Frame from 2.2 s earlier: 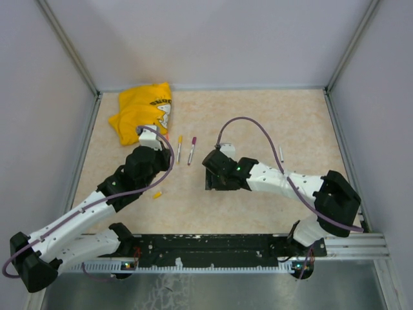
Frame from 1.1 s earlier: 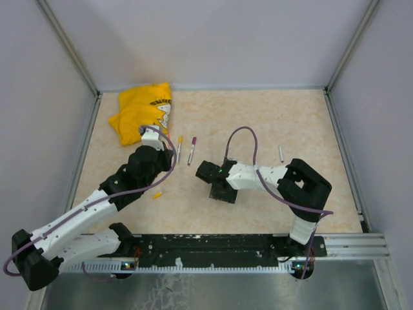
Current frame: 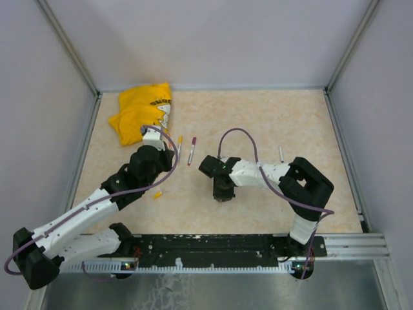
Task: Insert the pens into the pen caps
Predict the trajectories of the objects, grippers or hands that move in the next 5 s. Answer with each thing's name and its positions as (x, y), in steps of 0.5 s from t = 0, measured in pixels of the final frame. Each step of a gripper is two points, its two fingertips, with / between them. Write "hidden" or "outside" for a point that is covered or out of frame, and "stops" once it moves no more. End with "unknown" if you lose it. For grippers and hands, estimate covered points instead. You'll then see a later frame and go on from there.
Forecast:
orange pen: (169, 150) (169, 150) (170, 150) (170, 150) (171, 150) (171, 150) (176, 150) (182, 150) (191, 154) (200, 159) (206, 163)
robot's left gripper: (172, 152)/(172, 152) (172, 152)/(172, 152) (173, 152)/(173, 152) (173, 152)/(173, 152) (173, 152)/(173, 152) (174, 152)/(174, 152) (178, 152)/(178, 152) (185, 150)/(185, 150) (193, 151)/(193, 151) (205, 157)/(205, 157) (210, 164)/(210, 164)
robot's right gripper: (220, 200)/(223, 200) (223, 198)/(226, 197) (222, 198)/(227, 197) (222, 198)/(227, 197) (222, 197)/(225, 196) (224, 195)/(226, 195) (226, 177)/(227, 177) (227, 161)/(228, 161) (226, 149)/(227, 149) (220, 137)/(221, 136) (216, 137)/(217, 137)

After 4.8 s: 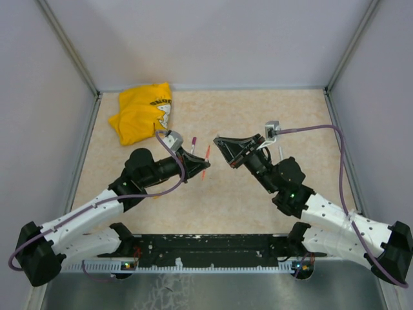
clear pen cap: (217, 136) (217, 137) (215, 139) (215, 141) (214, 143) (212, 143) (212, 142) (212, 140) (212, 139) hidden hidden
robot's right gripper: (216, 137)/(217, 137) (216, 138)/(217, 137) (215, 140)/(216, 139) (214, 142)/(214, 141) (212, 144)/(213, 144) (212, 144)/(213, 143) (207, 149)/(210, 147) (212, 148)/(218, 144) (209, 127)/(216, 124) (206, 135)/(210, 133) (208, 134)/(209, 134)

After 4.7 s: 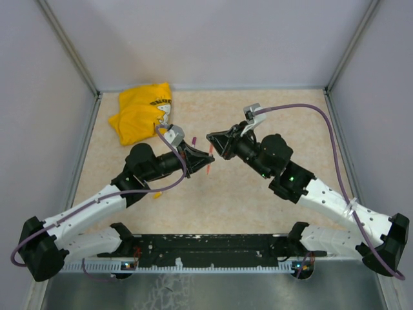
orange pen: (210, 156) (210, 155) (210, 158) (210, 159) (212, 151) (214, 142) (215, 140) (215, 145) (217, 150) (225, 157) (228, 163)
robot's left gripper: (214, 157)/(214, 157) (214, 155)/(214, 155) (213, 154)/(213, 154) (213, 163)/(213, 163) (216, 165)/(216, 165) (221, 155)/(221, 155) (219, 138)/(219, 138) (219, 147)/(219, 147) (219, 149)/(219, 149) (217, 144)/(220, 156) (209, 132)/(217, 147)
robot's right gripper: (207, 135)/(209, 134) (209, 133)/(210, 133) (208, 136)/(209, 136) (205, 147)/(206, 147) (207, 150)/(208, 149) (217, 137)/(219, 136) (221, 155)/(228, 150) (214, 161)/(222, 151) (211, 159)/(214, 155) (222, 155)/(223, 154) (233, 163)/(234, 161)

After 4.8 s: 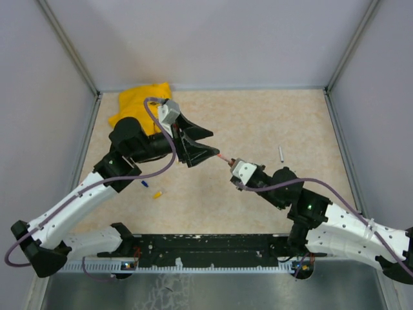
orange pen: (230, 161) (224, 166) (218, 171) (214, 173) (214, 172) (215, 169) (217, 164) (219, 157) (217, 151) (216, 145) (212, 147)
clear pen cap: hidden hidden hidden hidden hidden hidden hidden (235, 148) (231, 140) (229, 132) (225, 131)
robot's left gripper: (213, 134)/(219, 150) (211, 139)/(220, 151) (216, 158)/(223, 167) (218, 166)/(222, 174) (217, 176)/(218, 178) (217, 177)/(217, 177) (220, 168)/(220, 169) (219, 165)/(219, 166) (217, 156)/(217, 157) (218, 152)/(218, 153) (218, 152)/(219, 154)
robot's right gripper: (230, 161)/(231, 159) (236, 164)/(236, 163) (233, 167)/(232, 165) (229, 163)/(229, 162) (227, 163)/(227, 161) (227, 164)/(226, 159) (232, 164)/(235, 154) (232, 162)/(240, 151) (228, 145)/(240, 140) (220, 140)/(224, 139) (219, 138)/(219, 138)

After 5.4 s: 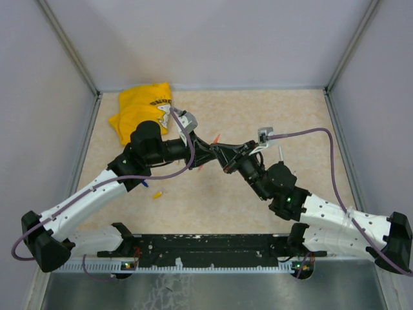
orange pen: (209, 152) (209, 150) (209, 149) (193, 115) (175, 102) (155, 99) (149, 100) (148, 101) (146, 103) (145, 104) (149, 107)
clear pen cap: (219, 134) (219, 132) (219, 130) (194, 90) (170, 74) (143, 70) (136, 71) (134, 73) (132, 74) (130, 76) (136, 79)
robot's left gripper: (218, 152)/(219, 155) (218, 152)/(219, 155) (217, 150)/(218, 151) (202, 113)/(203, 114) (184, 96)/(185, 96) (162, 91)/(163, 91) (158, 93)/(159, 93) (158, 92)/(159, 93) (153, 91)/(154, 91) (155, 95)/(156, 96) (158, 99)/(159, 99)
robot's right gripper: (213, 143)/(213, 143) (214, 142)/(214, 141) (214, 141)/(222, 139) (238, 148)/(252, 146) (203, 170)/(218, 164) (180, 175)/(192, 167) (173, 179)/(185, 170) (166, 185)/(172, 179) (164, 192)/(170, 186) (163, 192)/(168, 187) (161, 193)/(164, 190)

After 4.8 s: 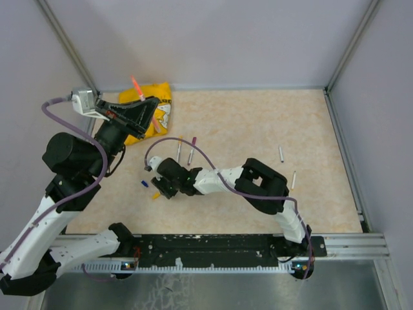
orange pen: (146, 105) (152, 109) (165, 117) (175, 124) (180, 130) (182, 132) (183, 132) (183, 132) (185, 133) (192, 135) (197, 140)
clear pen cap: (132, 76) (141, 82) (158, 91) (171, 100) (180, 106) (182, 107) (182, 107) (182, 107) (185, 109) (195, 113) (202, 119)
clear pen cap: hidden hidden hidden hidden hidden hidden hidden hidden hidden (232, 151) (236, 137)
robot's left gripper: (156, 97)/(157, 97) (162, 103)/(163, 103) (176, 113)/(177, 113) (184, 121)/(184, 121) (189, 129)/(190, 129) (191, 130)/(192, 130) (191, 130)/(192, 130) (191, 130)/(192, 130) (193, 133)/(194, 133) (201, 134)/(202, 135) (207, 139)/(208, 140)
robot's right gripper: (161, 193)/(165, 189) (162, 191)/(163, 190) (175, 192)/(176, 191) (202, 189)/(203, 188) (220, 194)/(222, 193) (216, 188)/(221, 186) (217, 194)/(222, 191) (220, 195)/(222, 193) (225, 183)/(226, 183) (231, 152)/(232, 151) (236, 134)/(237, 134)

